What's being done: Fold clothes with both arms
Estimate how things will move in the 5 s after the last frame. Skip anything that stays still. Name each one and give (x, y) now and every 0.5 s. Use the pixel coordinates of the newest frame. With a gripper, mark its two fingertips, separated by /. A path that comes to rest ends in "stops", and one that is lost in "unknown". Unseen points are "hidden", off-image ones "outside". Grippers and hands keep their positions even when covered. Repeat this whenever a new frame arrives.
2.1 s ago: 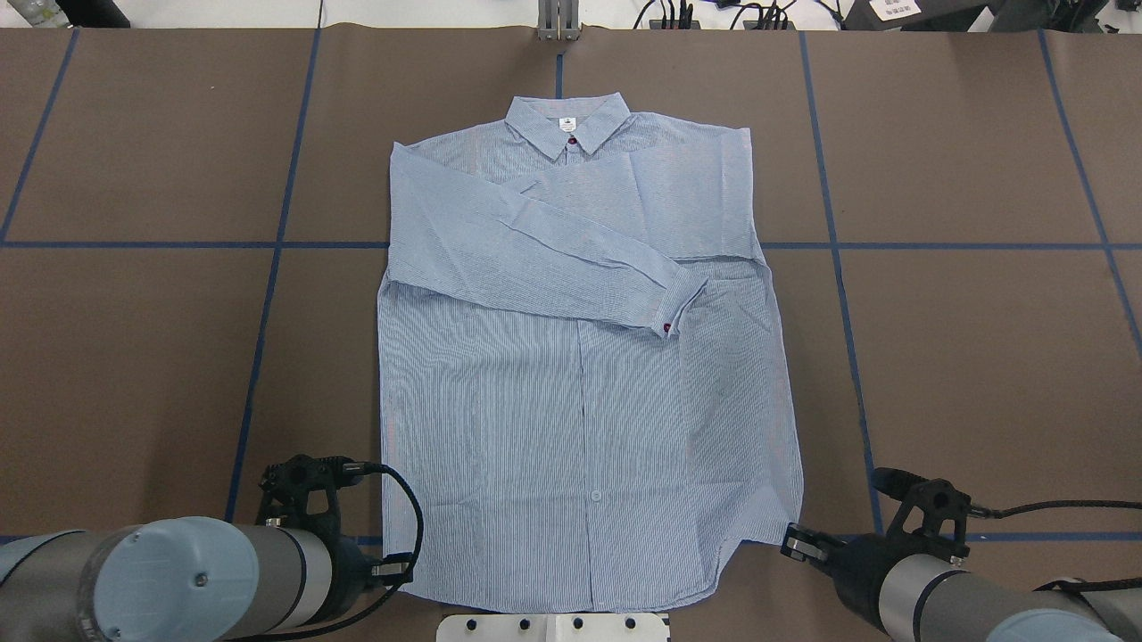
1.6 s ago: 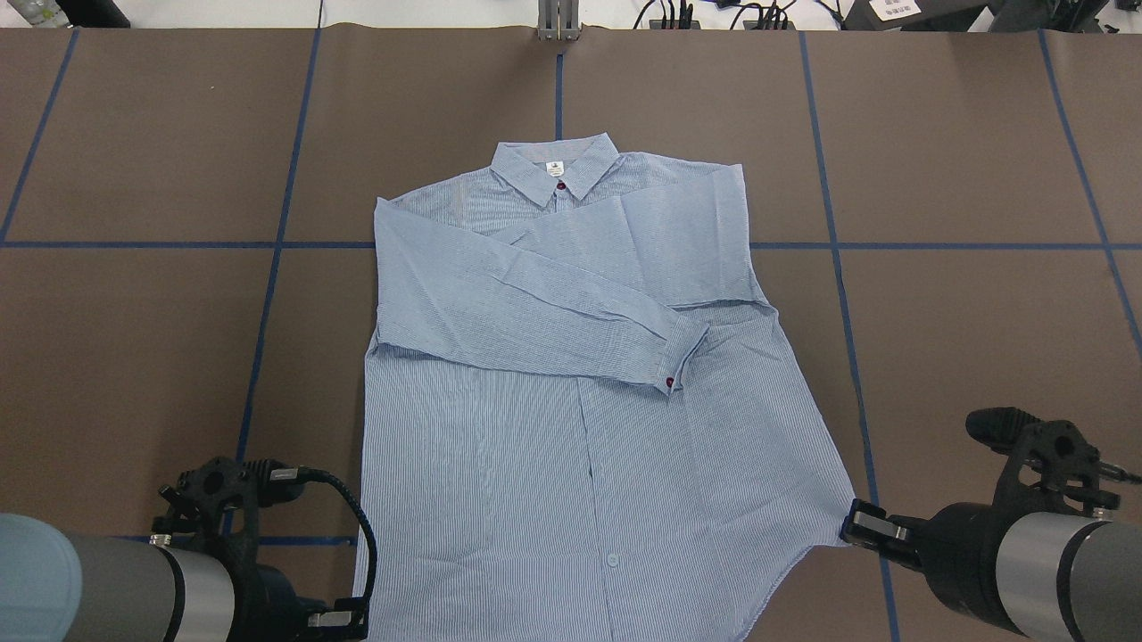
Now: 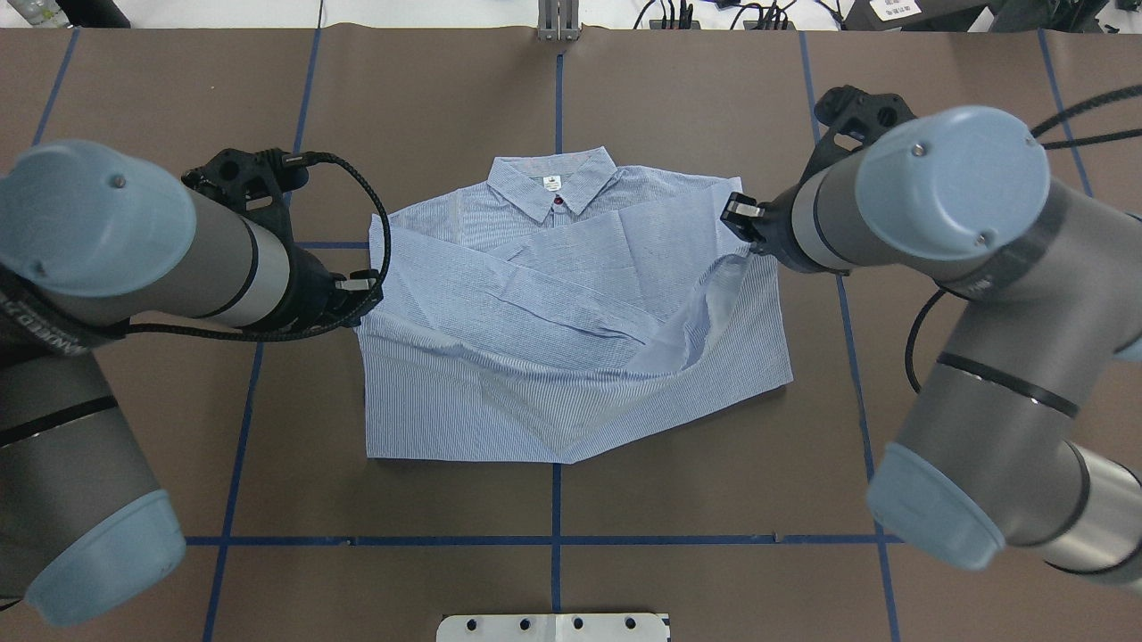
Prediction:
light blue striped shirt: (571, 309) (569, 298) (567, 291) stops
robot's left gripper: (353, 317)/(354, 317) (361, 242)/(362, 242) (375, 224)/(376, 224) (374, 217)/(374, 217) (371, 215)/(372, 215) (348, 200)/(385, 199) (312, 212)/(376, 215) (321, 295)/(383, 294) (340, 361)/(401, 360) (351, 383)/(405, 383) (371, 403)/(406, 403)
robot's right gripper: (759, 243)/(760, 244) (748, 163)/(748, 163) (729, 157)/(729, 157) (732, 165)/(733, 165) (736, 165)/(738, 166) (728, 154)/(764, 159) (750, 124)/(815, 128) (796, 115)/(861, 114) stops

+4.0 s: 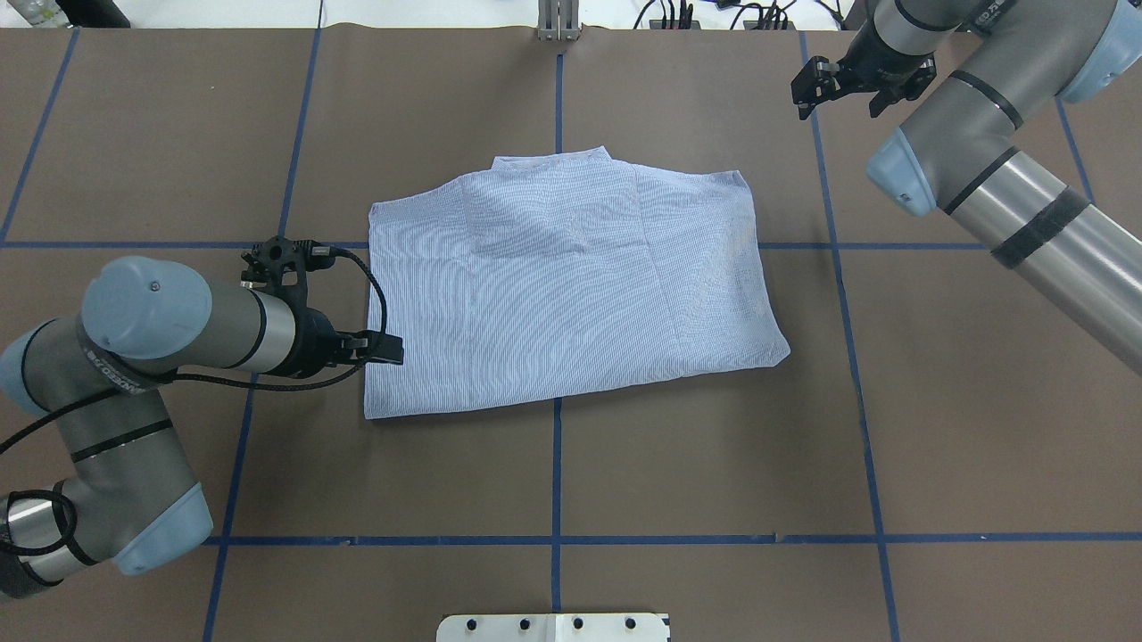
light blue striped shirt: (567, 285) (567, 285) (567, 285) (567, 285) (565, 285) (549, 279) (517, 262) (478, 240) (464, 232) stops
robot's left gripper: (339, 357)/(399, 356) (349, 382)/(406, 382) (370, 401)/(405, 402) (380, 410)/(404, 411) (377, 410)/(378, 410) (340, 366)/(341, 366) (304, 253)/(304, 253) (301, 127)/(302, 127) (289, 84)/(321, 88) (235, 98)/(294, 105) (225, 111)/(284, 118)
robot's right gripper: (803, 114)/(868, 112) (803, 115)/(868, 113) (803, 115)/(868, 113) (802, 115)/(867, 113) (799, 117)/(864, 115) (797, 118)/(862, 116) (795, 119)/(859, 117) (792, 118)/(857, 116) (757, 123)/(822, 126) (656, 164)/(721, 181) (610, 222)/(672, 250)

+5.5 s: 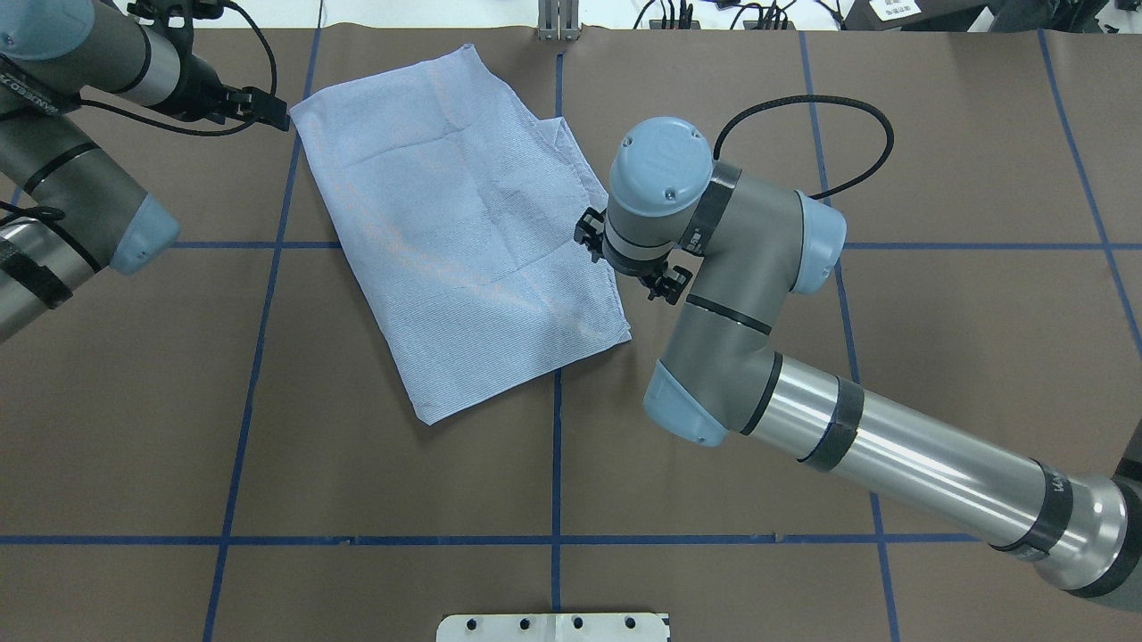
light blue striped shirt: (464, 232) (464, 232) (464, 232) (464, 232) (464, 232) (464, 232) (464, 233) (474, 250) (486, 271) (493, 278) (493, 278)
robot's left gripper: (228, 117)/(287, 124) (234, 124)/(293, 130) (234, 127)/(292, 133) (235, 129)/(293, 134) (235, 129)/(293, 134) (234, 129)/(293, 135) (235, 130)/(293, 136) (242, 132)/(301, 136) (296, 228)/(352, 226) (365, 407)/(423, 391) (386, 459)/(442, 439)
robot's right gripper: (598, 260)/(651, 294) (592, 298)/(637, 330) (594, 313)/(630, 339) (598, 316)/(632, 340) (599, 319)/(632, 341) (595, 320)/(626, 341) (607, 327)/(609, 329) (614, 323)/(616, 324) (613, 367)/(615, 368) stops

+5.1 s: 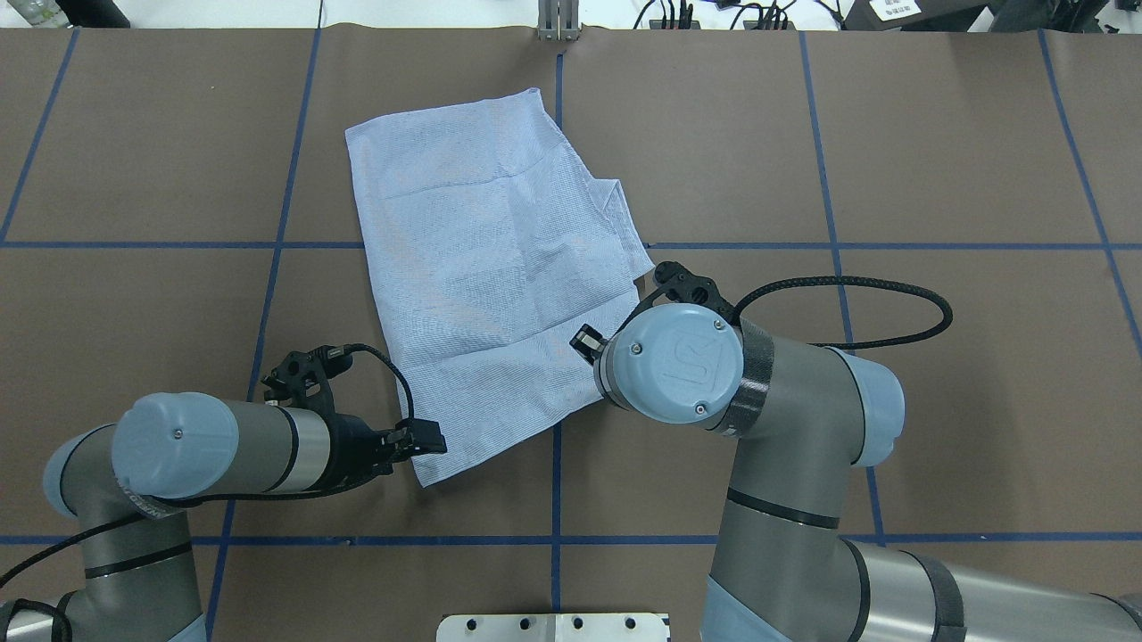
light blue striped shirt: (493, 278) (493, 278) (494, 280) (516, 310) (550, 379) (557, 367) (560, 327) (558, 316) (555, 307) (554, 297) (553, 294)
robot's left gripper: (390, 463)/(444, 444) (412, 473)/(456, 457) (437, 466)/(443, 464) (446, 468)/(446, 468) (436, 504)/(436, 504) (445, 480)/(445, 479) (445, 332)/(446, 332) (442, 258)/(442, 258) (446, 238)/(446, 238) (425, 214)/(444, 210) (335, 180)/(396, 180)
robot's right gripper: (612, 374)/(614, 375) (613, 374)/(615, 375) (617, 374)/(619, 376) (638, 412)/(640, 414) (670, 495)/(673, 497) (690, 435)/(692, 436) (677, 315)/(680, 316) (642, 241)/(644, 243) (618, 219)/(620, 220) (619, 202)/(634, 207) (657, 138)/(721, 150)

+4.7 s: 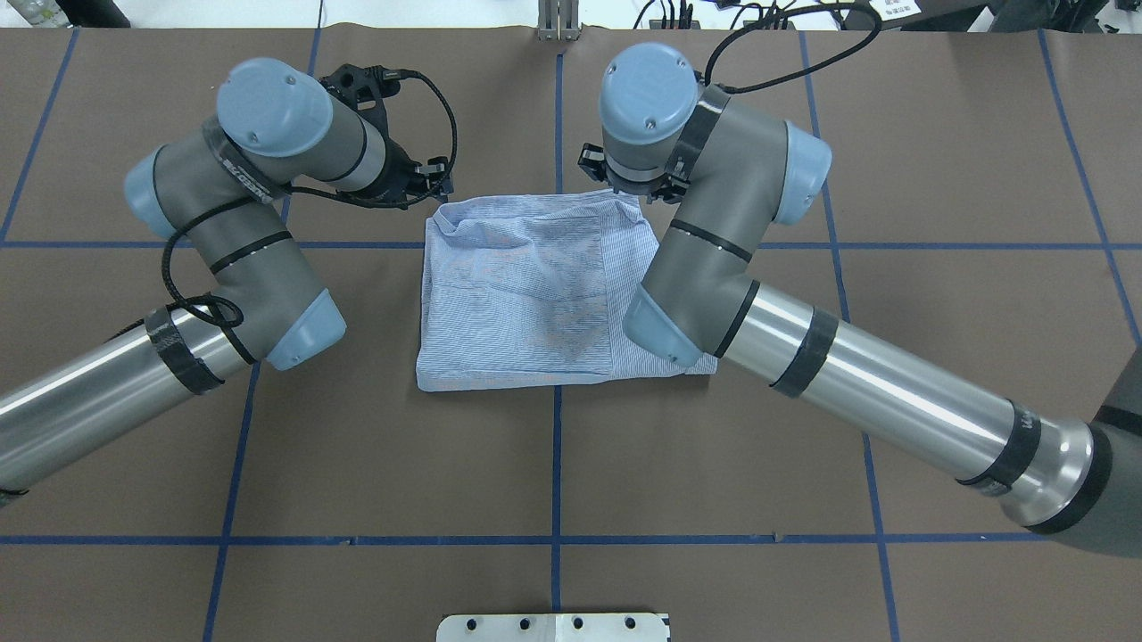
robot's left gripper: (407, 201)/(440, 195) (295, 166)/(360, 173) (83, 104)/(152, 138) outside outside outside stops
robot's right gripper: (622, 185)/(650, 194) (706, 121)/(776, 129) (957, 104)/(1029, 94) outside outside outside outside stops

